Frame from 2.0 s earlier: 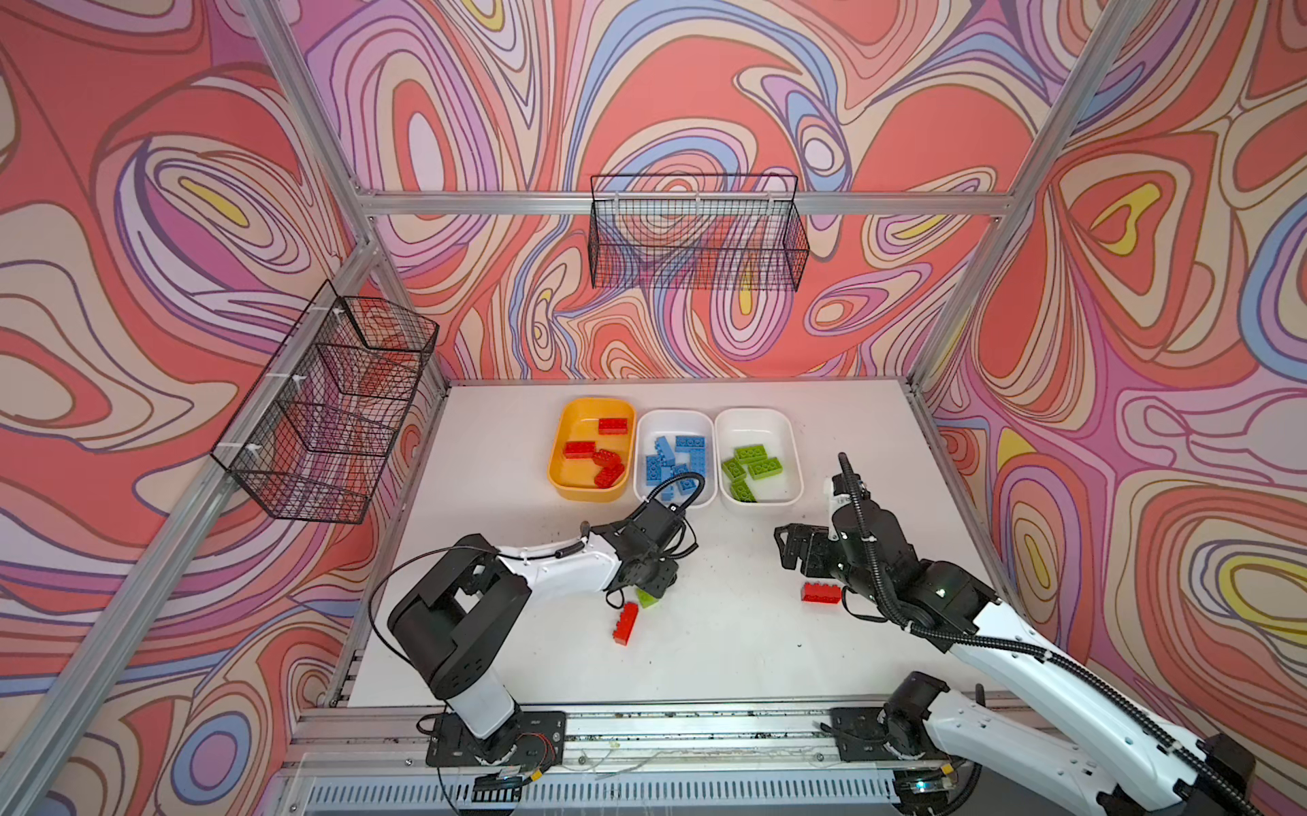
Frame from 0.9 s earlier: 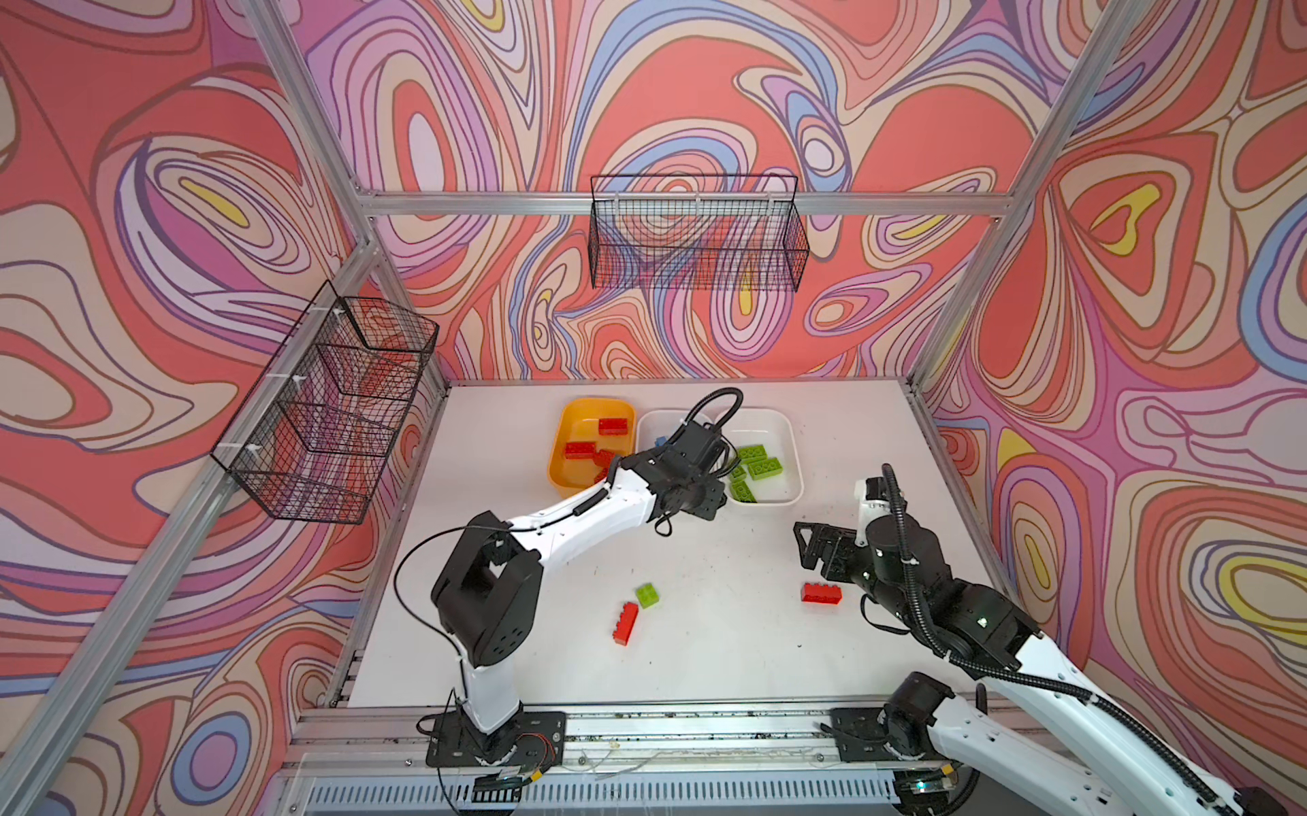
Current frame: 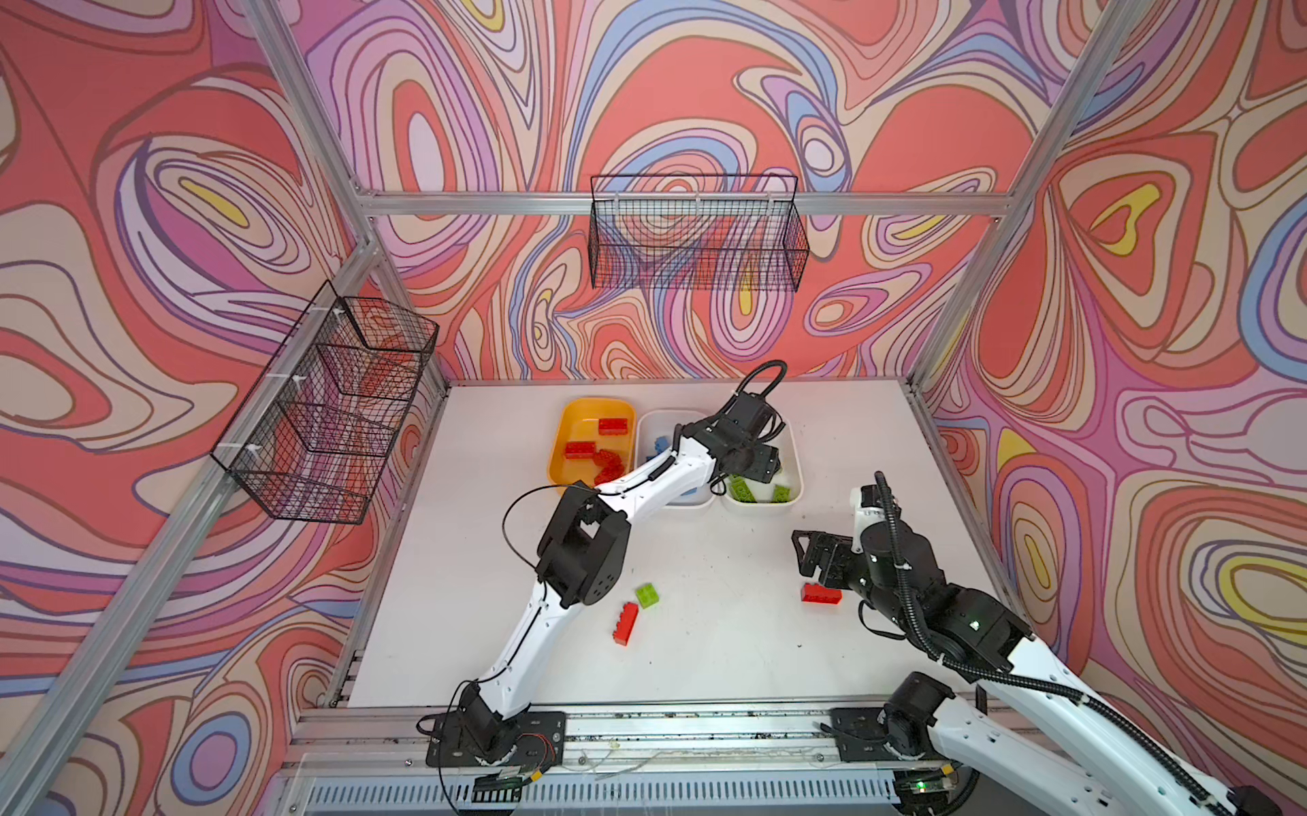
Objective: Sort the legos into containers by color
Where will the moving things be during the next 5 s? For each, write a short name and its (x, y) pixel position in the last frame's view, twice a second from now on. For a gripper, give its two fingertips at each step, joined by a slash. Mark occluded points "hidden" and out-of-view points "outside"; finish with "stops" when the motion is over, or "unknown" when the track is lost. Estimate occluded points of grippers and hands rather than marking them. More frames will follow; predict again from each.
small green lego brick: (647, 594) (647, 594) hidden hidden hidden hidden hidden hidden hidden (731, 465) (731, 465)
robot's left gripper: (736, 454)/(772, 464) (647, 515)/(685, 521) (610, 582)/(650, 585) (627, 598)/(663, 602) (653, 591)/(684, 595) (658, 595)/(667, 597) (715, 518)/(724, 520) (735, 458)/(747, 460) (705, 468)/(741, 475) (620, 560)/(656, 568) (616, 595)/(650, 604)
robot's right gripper: (794, 534)/(842, 541) (778, 533)/(826, 538) (769, 528)/(816, 532) (772, 529)/(819, 534) (777, 539)/(823, 543) (785, 541)/(831, 545) (796, 537)/(843, 543) (800, 535)/(848, 542) (787, 522)/(837, 527) (764, 520)/(811, 523) (759, 518)/(806, 522)

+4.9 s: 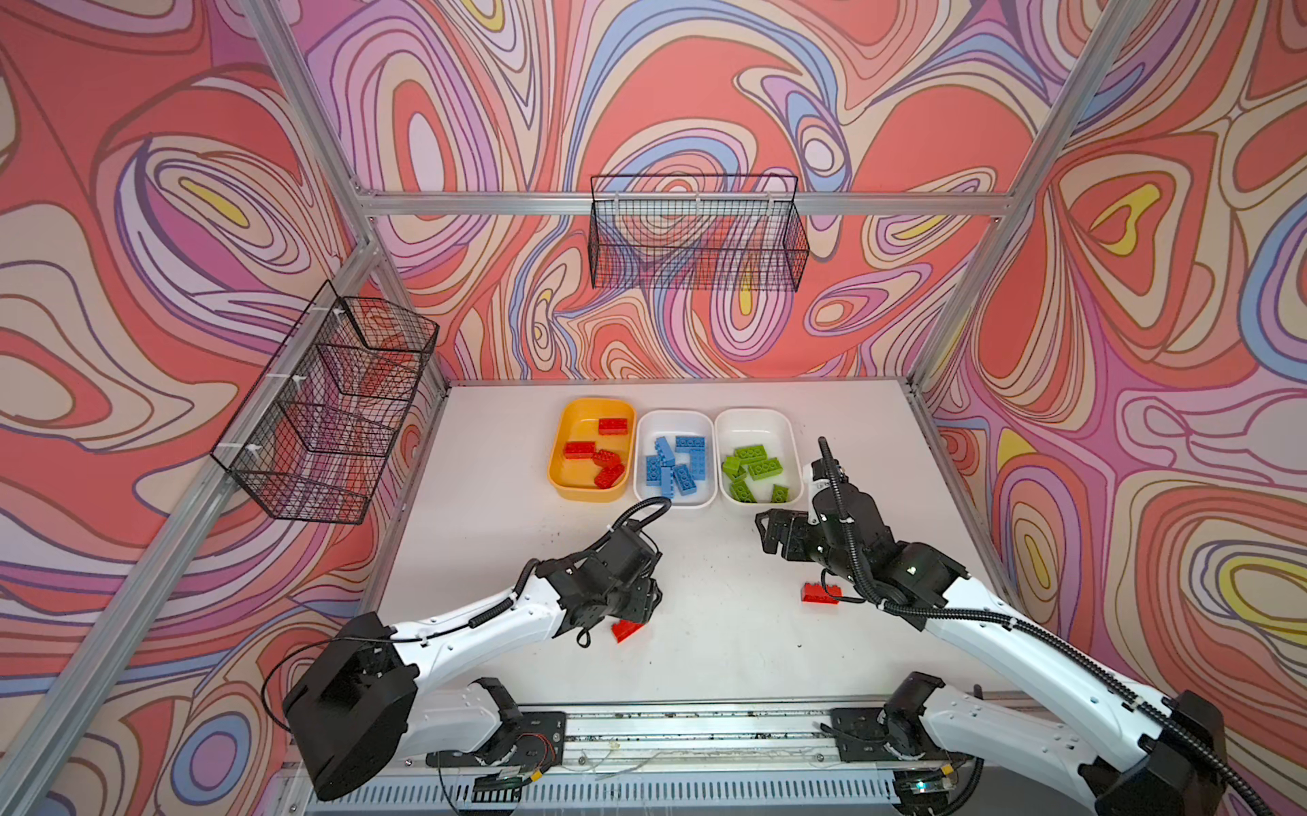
long red lego brick: (629, 624) (629, 624) hidden hidden hidden hidden hidden (592, 430) stops
robot's left gripper: (617, 588)/(651, 597) (608, 619)/(638, 626) (619, 618)/(625, 619) (616, 508)/(623, 508) (596, 447)/(603, 446) (576, 458)/(622, 450) (592, 516)/(642, 513) (575, 549)/(624, 544) (569, 562)/(619, 557) (556, 574)/(608, 567) (540, 578)/(594, 568)
robot's right gripper: (757, 518)/(804, 521) (759, 519)/(806, 523) (767, 521)/(813, 526) (772, 517)/(819, 522) (776, 518)/(826, 524) (780, 542)/(831, 552) (796, 566)/(845, 583) (796, 578)/(841, 593) (796, 582)/(829, 592) (717, 520)/(749, 524) (616, 459)/(643, 454)

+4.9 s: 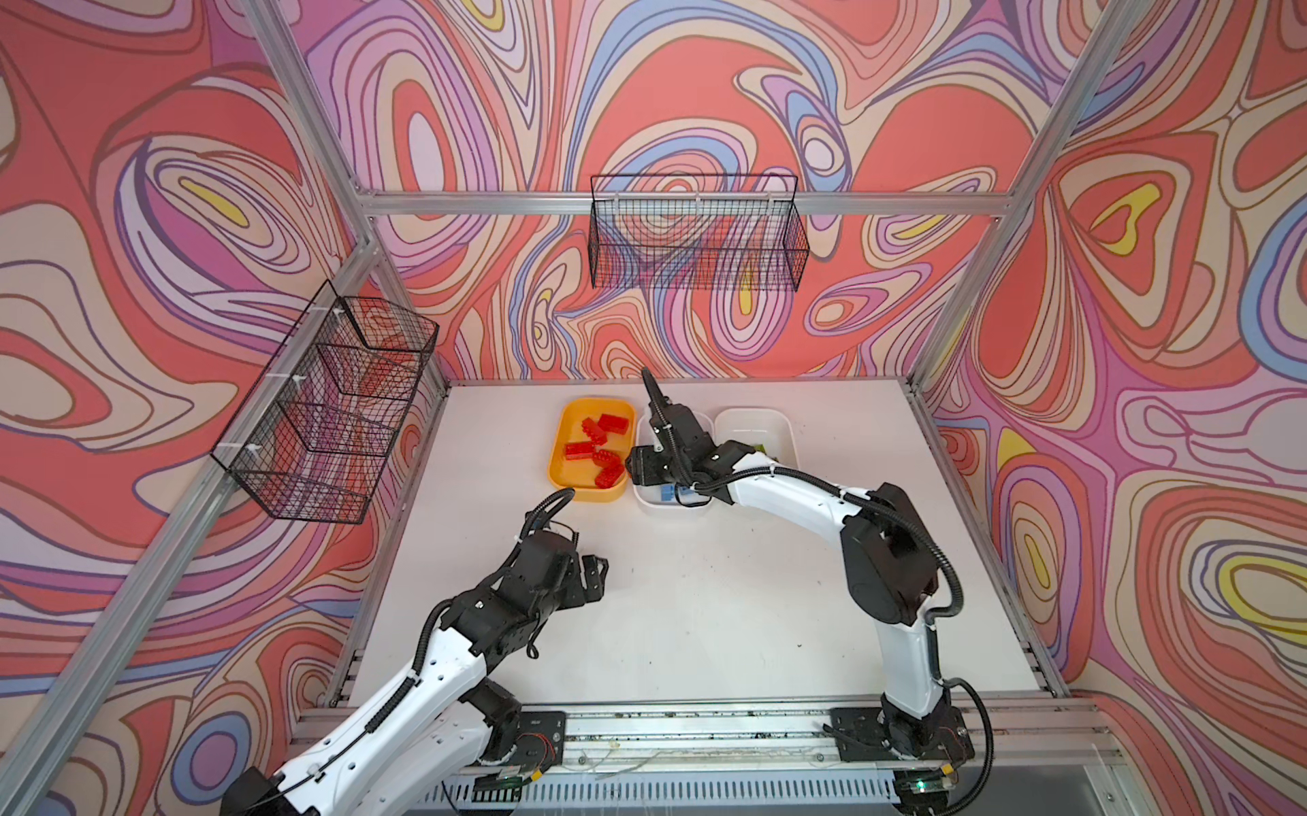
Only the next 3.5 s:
robot's left gripper: (543, 577)/(596, 567) (536, 572)/(590, 561) (528, 549)/(583, 539) (521, 501)/(578, 496) (485, 503)/(539, 495) (483, 507)/(533, 498) (497, 497)/(546, 493) (498, 497)/(547, 492)
robot's right gripper: (627, 463)/(655, 460) (587, 449)/(612, 441) (589, 452)/(626, 437) (771, 469)/(821, 464) (833, 495)/(885, 503) (837, 477)/(884, 488) (831, 474)/(877, 481) (827, 472)/(873, 478)

